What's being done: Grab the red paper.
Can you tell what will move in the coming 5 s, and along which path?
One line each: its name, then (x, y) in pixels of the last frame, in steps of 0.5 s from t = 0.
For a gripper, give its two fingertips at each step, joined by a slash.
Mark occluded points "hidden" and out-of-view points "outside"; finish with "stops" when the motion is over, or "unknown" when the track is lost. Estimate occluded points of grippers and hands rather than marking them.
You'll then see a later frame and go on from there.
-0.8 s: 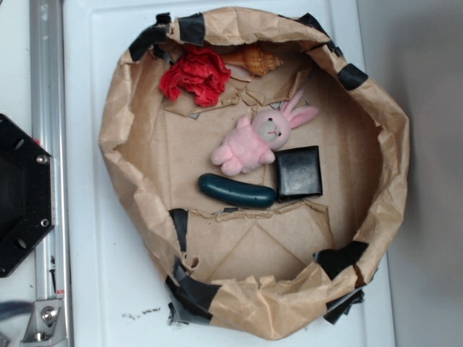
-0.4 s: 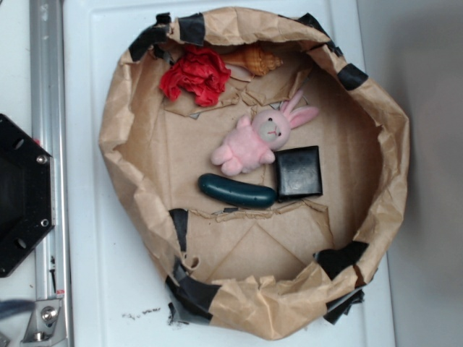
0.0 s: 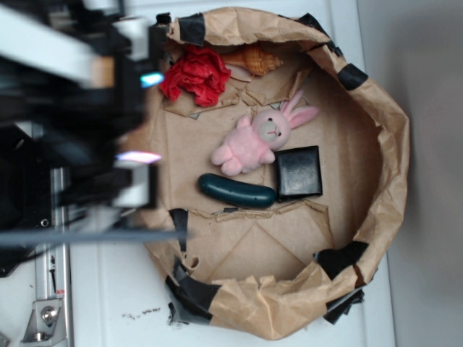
orange conch shell: (250, 62) (250, 62) (250, 62) (250, 62) (250, 62) (250, 62) (250, 62) (259, 55) stops
black robot gripper: (162, 77)/(160, 157) (211, 72)/(204, 136) (201, 51)/(192, 101) (200, 59)/(194, 93) (198, 68)/(195, 85) (189, 76)/(178, 114) (216, 88)/(197, 142) (232, 66)/(212, 117) (216, 53)/(195, 101) (208, 52)/(190, 92) (210, 57)/(198, 85)

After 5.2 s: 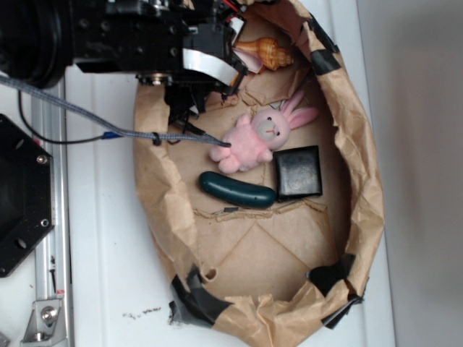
crumpled red paper: hidden hidden hidden (191, 98) (192, 83) hidden (192, 83) (192, 83) (191, 81) hidden hidden
black robot gripper: (211, 59)/(202, 82) (209, 63)/(201, 82) (207, 67)/(201, 82) (184, 99)/(173, 120) (187, 129)/(168, 168) (210, 70)/(183, 135) (205, 63)/(181, 118) (195, 66)/(170, 119) (192, 62)/(169, 114) (203, 57)/(187, 94) (203, 65)/(194, 83)

